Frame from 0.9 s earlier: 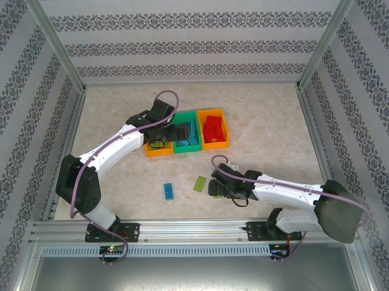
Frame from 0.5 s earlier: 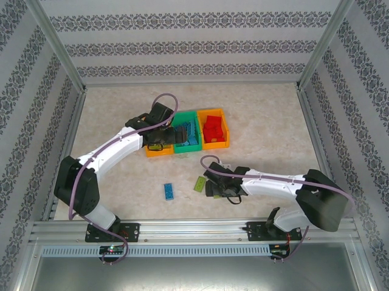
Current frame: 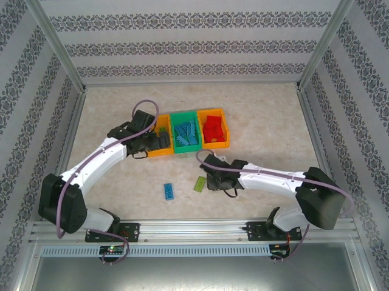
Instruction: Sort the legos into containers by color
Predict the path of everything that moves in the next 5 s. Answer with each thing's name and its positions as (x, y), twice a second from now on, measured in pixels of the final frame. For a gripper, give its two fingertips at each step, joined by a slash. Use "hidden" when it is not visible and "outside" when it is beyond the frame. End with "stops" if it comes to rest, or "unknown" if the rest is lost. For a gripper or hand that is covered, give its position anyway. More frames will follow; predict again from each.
blue lego brick: (168, 191) (168, 191) (168, 191) (168, 191) (168, 191) (179, 159) hidden (182, 129) hidden hidden hidden
robot's left gripper: (144, 146)/(165, 142) (132, 169)/(153, 163) (135, 187)/(156, 180) (153, 193)/(175, 188) (163, 194)/(173, 192) (176, 159)/(182, 159) (184, 127)/(191, 127) (171, 126)/(192, 125) (151, 130)/(173, 129) (131, 137)/(153, 134) (112, 148)/(135, 140)
robot's right gripper: (212, 183)/(220, 182) (168, 138)/(175, 138) (155, 130)/(165, 130) (167, 132)/(183, 132) (205, 142)/(224, 142) (216, 161)/(234, 162) (206, 167)/(225, 170) (192, 175)/(209, 178) (191, 183)/(206, 185) (197, 184)/(205, 184) (181, 160)/(187, 161)

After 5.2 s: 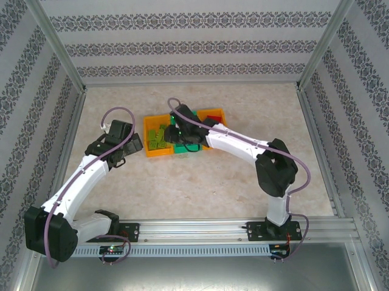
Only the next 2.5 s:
robot's left gripper: (112, 150)/(134, 142) (112, 154)/(133, 146) (109, 155)/(131, 146) (105, 147)/(127, 143) (110, 141)/(131, 140) (113, 138)/(134, 138)
robot's right gripper: (168, 138)/(173, 138) (159, 126)/(165, 128) (164, 127)/(183, 128) (253, 134)/(276, 136) (258, 130)/(279, 133) (256, 131)/(277, 133)

